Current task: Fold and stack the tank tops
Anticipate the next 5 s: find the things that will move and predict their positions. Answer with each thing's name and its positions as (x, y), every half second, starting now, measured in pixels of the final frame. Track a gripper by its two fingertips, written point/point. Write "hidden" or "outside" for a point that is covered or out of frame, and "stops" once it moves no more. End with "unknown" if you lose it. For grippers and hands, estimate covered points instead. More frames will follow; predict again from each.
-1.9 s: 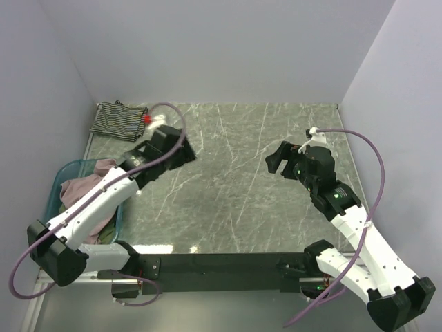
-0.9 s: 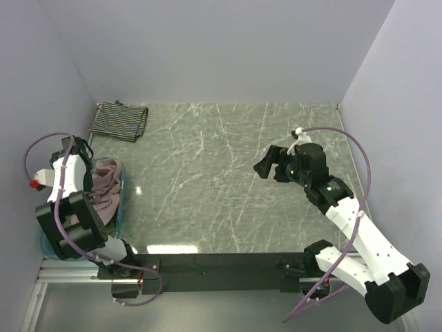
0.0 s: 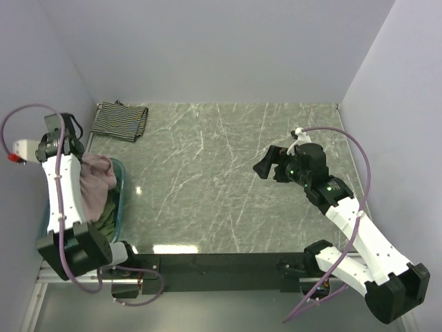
pink tank top: (87, 187) (151, 111) (197, 141) (223, 176) (223, 176) (223, 176) (223, 174) (230, 162) (233, 146) (229, 142) (243, 156)
robot's left gripper: (71, 160)/(71, 160) (122, 78)/(122, 78) (205, 135)/(213, 132) (182, 151)/(189, 147) (186, 184)/(191, 181) (190, 187)/(196, 184) (200, 195)/(209, 192) (209, 161)/(209, 161) (193, 119)/(193, 119) (182, 87)/(182, 87) (203, 112)/(213, 106)
robot's right gripper: (254, 167)/(273, 168) (259, 156)/(279, 159) (273, 143)/(294, 149) (241, 186)/(258, 186) (216, 203)/(229, 200) (215, 202)/(225, 200) (229, 192)/(229, 192) (261, 154)/(261, 154) (281, 128)/(281, 128) (304, 102)/(304, 102) (301, 120)/(303, 122)

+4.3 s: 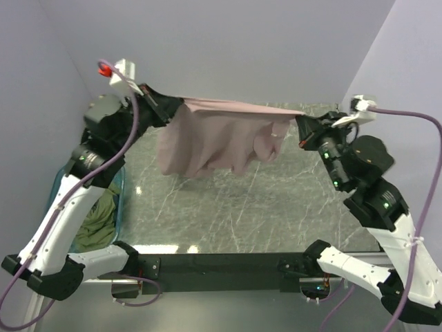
pink tank top: (224, 136) (240, 153) (249, 160) (254, 163) (254, 163) (255, 161) stops
robot's left gripper: (181, 98)/(181, 98) (206, 84)/(212, 80) (188, 122)/(195, 117) (195, 189)/(202, 186) (194, 202)/(202, 198) (200, 195)/(200, 195) (194, 167)/(194, 167) (204, 156)/(204, 156) (199, 156)/(204, 153) (198, 160)/(201, 158) (200, 161)/(204, 159)
robot's right gripper: (300, 113)/(300, 113) (301, 92)/(301, 92) (295, 124)/(308, 131) (278, 181)/(288, 186) (272, 188)/(282, 194) (275, 190)/(275, 190) (289, 165)/(289, 165) (283, 166)/(283, 166) (278, 163)/(286, 167) (275, 170)/(282, 174) (274, 172)/(281, 176)

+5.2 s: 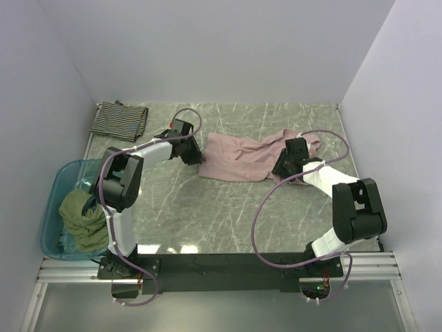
robot's left gripper: (202, 162)/(205, 160) (202, 164)/(206, 162) (203, 163)/(207, 161) (202, 164)/(206, 162) (203, 164)/(203, 164) (203, 163)/(203, 163) (202, 162)/(204, 161) (202, 164)/(206, 162) (204, 163)/(206, 162) (205, 162)/(205, 162) (206, 147)/(206, 147)

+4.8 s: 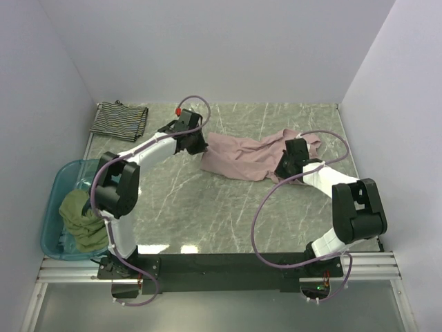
pink tank top: (259, 157) (260, 156) (259, 156) (259, 154) (250, 141) (223, 106) (223, 75) (222, 115) (218, 162) stops
robot's left gripper: (207, 150)/(207, 150) (199, 149)/(199, 149) (198, 154)/(198, 154) (197, 152)/(197, 152) (191, 136)/(191, 136) (168, 52)/(168, 52) (157, 28)/(157, 28) (158, 121)/(158, 121) (158, 184)/(158, 184) (159, 195)/(159, 195) (159, 199)/(159, 199)
robot's right gripper: (277, 173)/(277, 173) (275, 171)/(280, 173) (269, 177)/(276, 180) (270, 177)/(273, 178) (275, 143)/(275, 143) (276, 83)/(276, 83) (276, 45)/(276, 45) (257, 128)/(257, 128) (248, 188)/(255, 191) (275, 178)/(285, 184) (286, 181)/(295, 188)

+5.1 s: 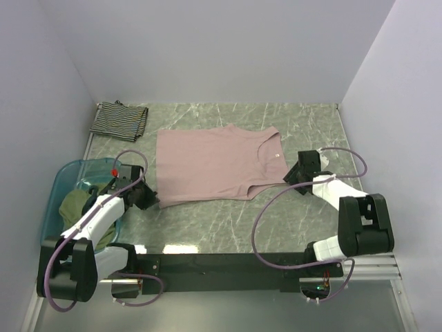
pink tank top: (219, 165) (226, 167) (229, 169) (229, 170) (229, 170) (229, 170) (229, 170) (230, 168) (230, 162) stops
robot's left gripper: (159, 200)/(159, 200) (163, 201)/(163, 201) (174, 215)/(174, 215) (174, 215)/(176, 214) (171, 217)/(176, 213) (176, 218)/(180, 215) (176, 219)/(176, 219) (179, 206)/(179, 206) (170, 182)/(170, 182) (171, 177)/(171, 177) (167, 162)/(170, 158)
robot's right gripper: (287, 180)/(295, 187) (303, 180)/(303, 180) (302, 176)/(310, 182) (268, 194)/(274, 196) (258, 200)/(265, 202) (258, 202)/(262, 203) (261, 203)/(261, 203) (262, 193)/(262, 193) (254, 175)/(254, 175) (251, 170)/(251, 170) (259, 158)/(268, 161)

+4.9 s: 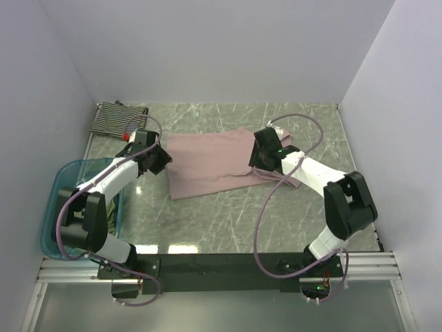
robot's left gripper: (165, 166)/(172, 160) (190, 171)/(190, 171) (190, 181)/(190, 181) (190, 182)/(190, 182) (191, 181)/(191, 181) (192, 180)/(192, 180) (192, 180)/(192, 180) (192, 180)/(192, 180) (192, 180)/(192, 180) (191, 180)/(191, 180) (190, 176)/(194, 174)
robot's right gripper: (253, 163)/(262, 165) (283, 181)/(290, 184) (288, 186)/(297, 191) (292, 170)/(301, 175) (296, 163)/(304, 168) (295, 186)/(301, 191) (296, 183)/(301, 188) (299, 175)/(299, 175) (302, 159)/(302, 159) (298, 156)/(298, 156) (291, 148)/(298, 152)

